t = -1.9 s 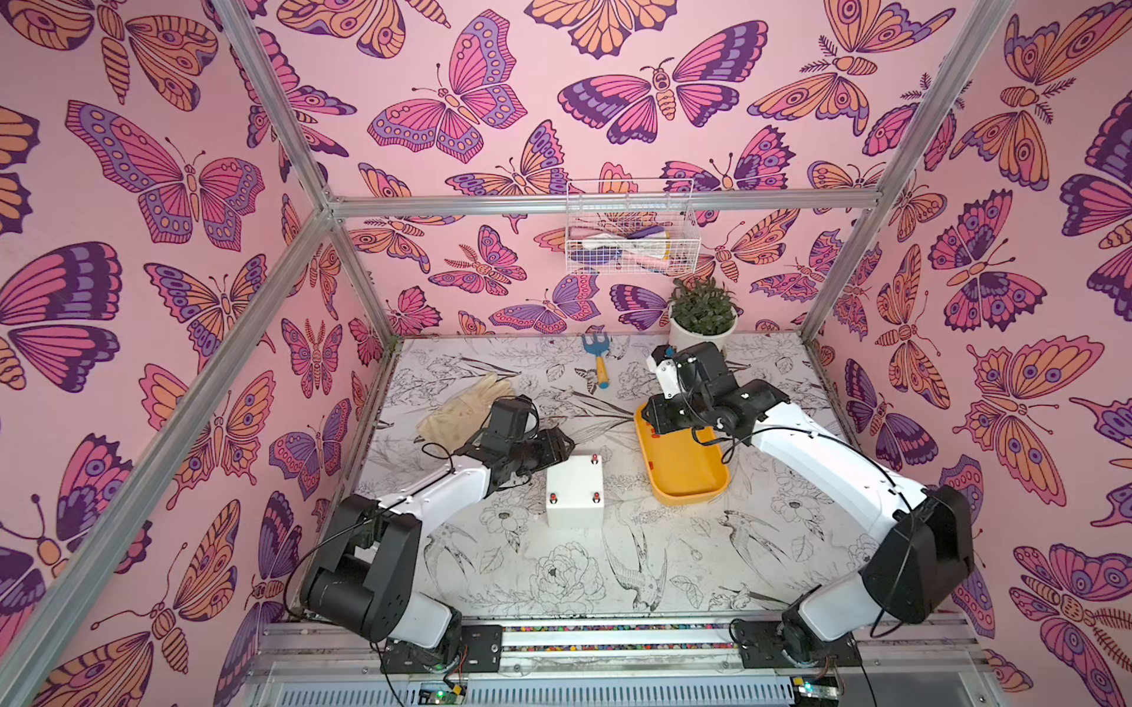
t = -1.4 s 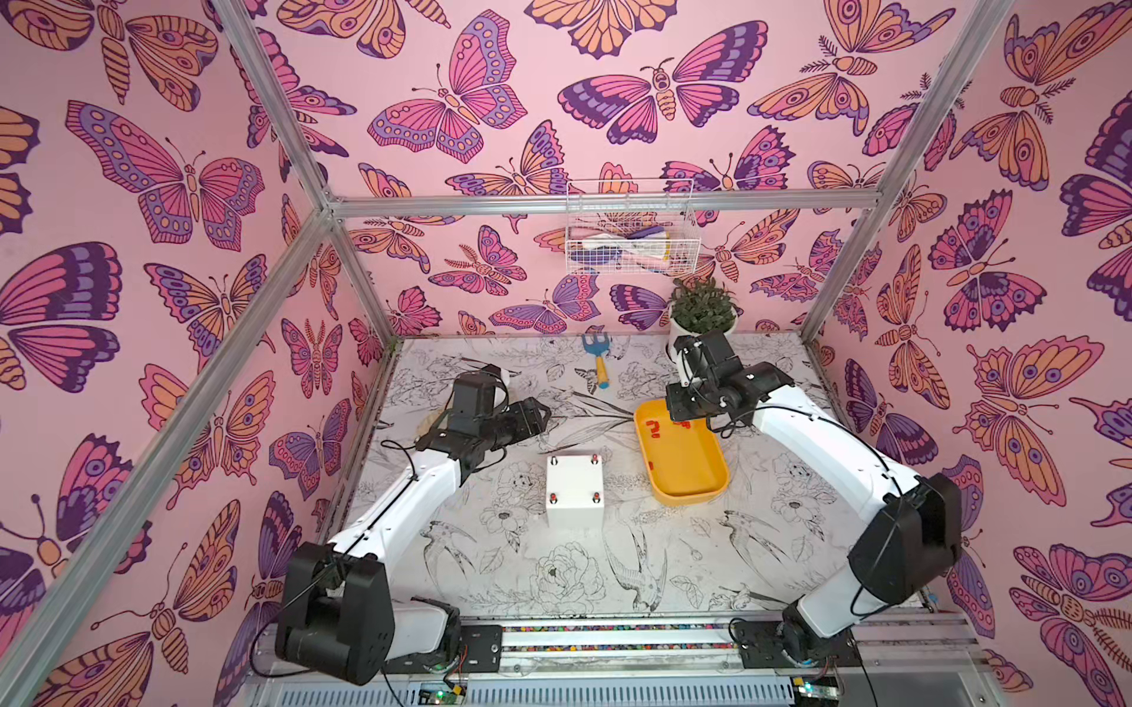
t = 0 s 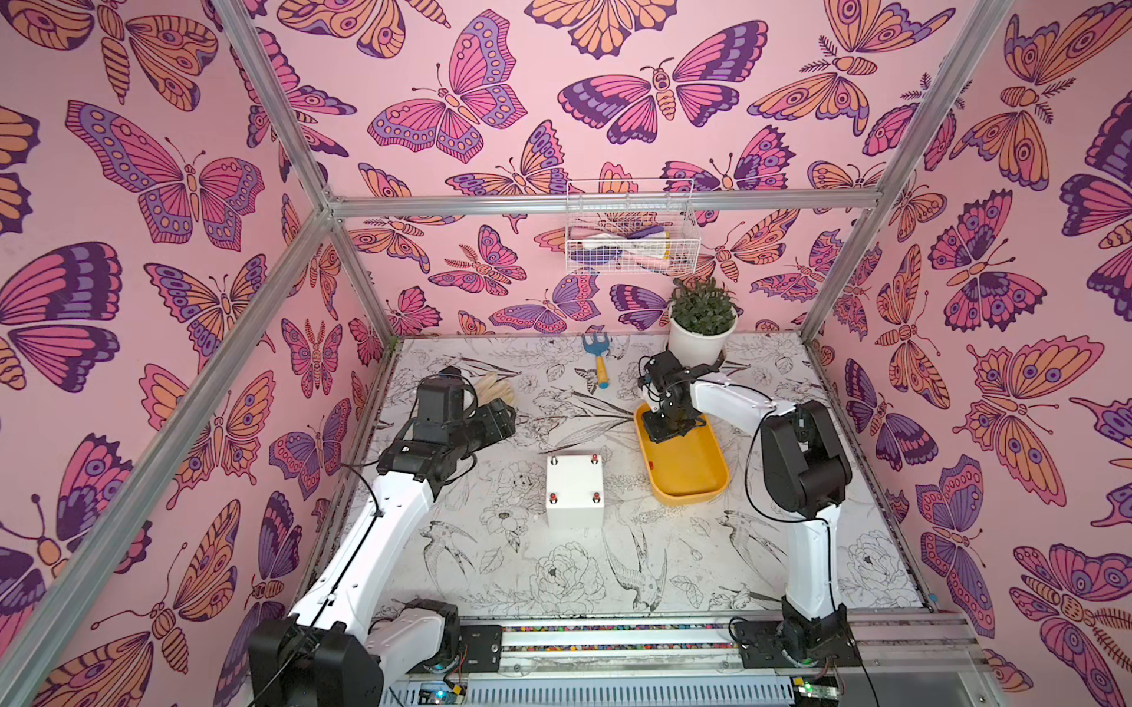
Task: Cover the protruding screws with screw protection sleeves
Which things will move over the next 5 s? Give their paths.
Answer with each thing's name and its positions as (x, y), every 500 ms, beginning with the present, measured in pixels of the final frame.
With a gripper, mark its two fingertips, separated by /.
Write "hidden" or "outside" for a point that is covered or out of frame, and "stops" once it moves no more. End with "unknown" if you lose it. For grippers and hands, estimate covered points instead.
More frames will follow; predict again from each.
small red screw sleeve: (649, 463) (649, 463) (649, 463) hidden hidden hidden hidden (679, 445) hidden hidden hidden
robot's right gripper: (650, 439)/(662, 434) (648, 438)/(660, 434) (650, 437)/(658, 434) (658, 436)/(663, 435) (678, 455)/(684, 457) (674, 456)/(679, 458) (668, 450)/(679, 455) (667, 433)/(679, 435) (669, 438)/(680, 435) (676, 442)/(687, 439) (680, 441)/(690, 439)

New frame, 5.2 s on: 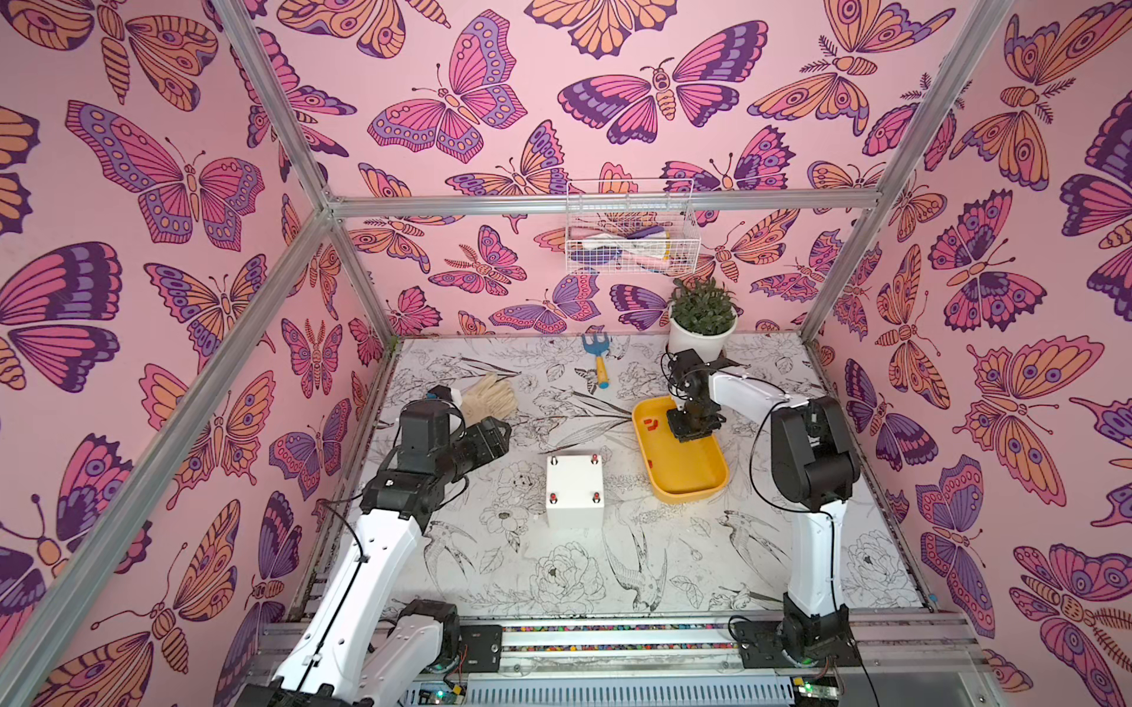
robot's left gripper: (480, 442)/(509, 427) (480, 442)/(509, 427) (480, 442)/(509, 427) (479, 442)/(508, 427) (479, 442)/(508, 427) (479, 442)/(508, 427) (479, 441)/(508, 426) (479, 441)/(507, 426) (479, 441)/(508, 426) (479, 441)/(508, 426) (506, 442)/(538, 431)

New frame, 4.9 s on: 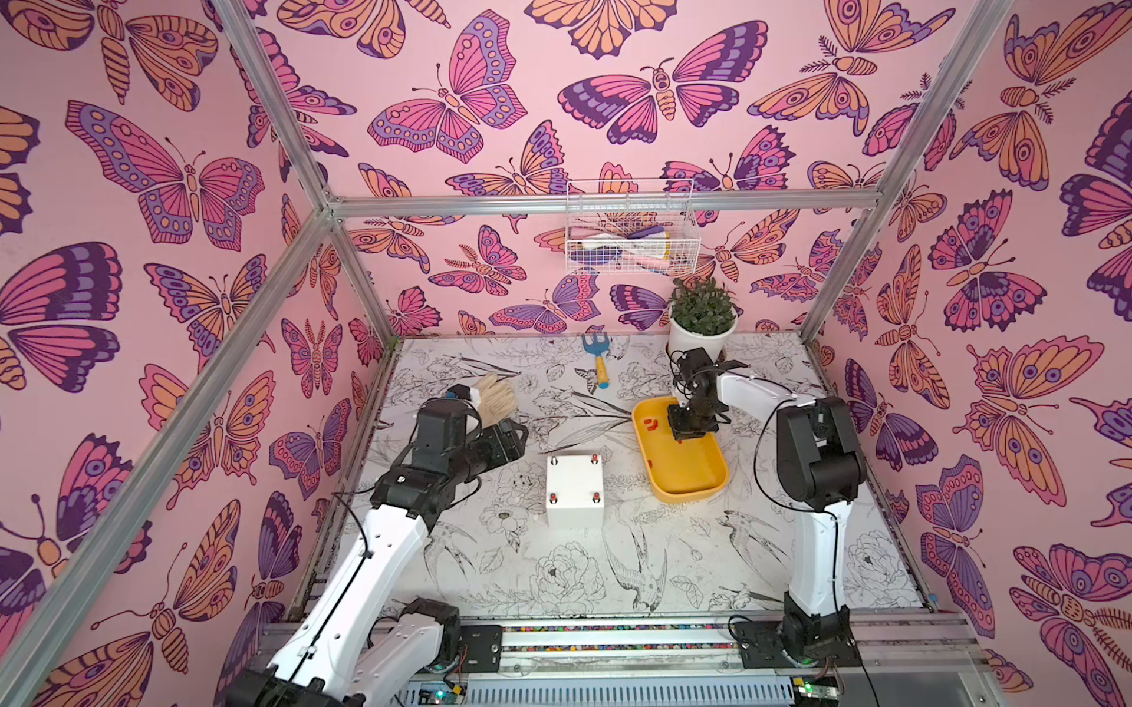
small red screw sleeve: hidden (677, 426) (681, 416) (685, 407) (688, 405) (688, 405) (688, 405) (687, 405) (685, 403) (685, 401) hidden
robot's left gripper: (495, 443)/(526, 430) (552, 436)/(587, 432) (613, 421)/(649, 424) (652, 413)/(686, 417) (662, 408)/(696, 411) (664, 408)/(697, 411) (664, 407)/(697, 411) (660, 405)/(693, 407) (661, 406)/(693, 408) (644, 417)/(677, 419) (622, 411)/(657, 411)
robot's right gripper: (675, 438)/(678, 438) (677, 426)/(680, 427) (682, 403)/(685, 404) (684, 398)/(687, 399) (682, 395)/(685, 397) (683, 393)/(686, 395) (683, 393)/(686, 395) (683, 393)/(686, 394) (683, 393)/(686, 394) (684, 395)/(687, 396) (689, 400)/(692, 401)

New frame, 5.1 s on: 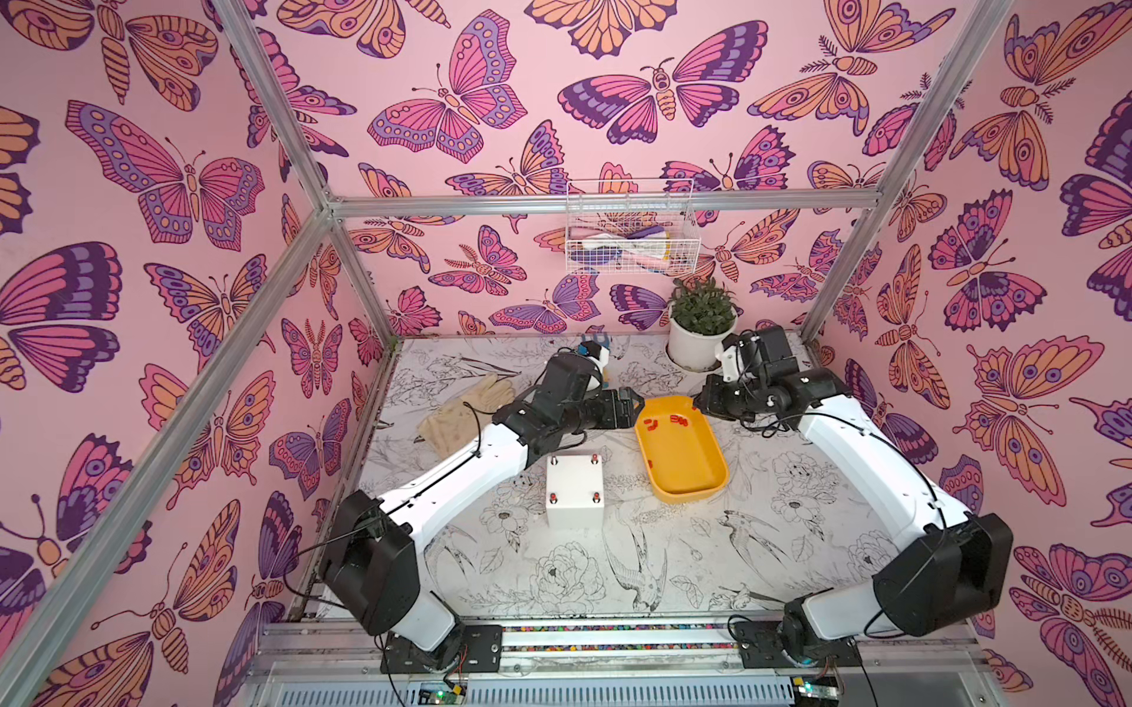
robot's left gripper: (610, 404)/(645, 403) (546, 400)/(580, 395) (507, 416)/(541, 408) (496, 428)/(530, 420) (498, 427)/(530, 418) stops
robot's right gripper: (693, 402)/(697, 403) (694, 406)/(697, 407) (671, 402)/(674, 402) (632, 402)/(635, 400) (585, 423)/(589, 421) (562, 443)/(565, 440) (555, 446)/(558, 444) stops

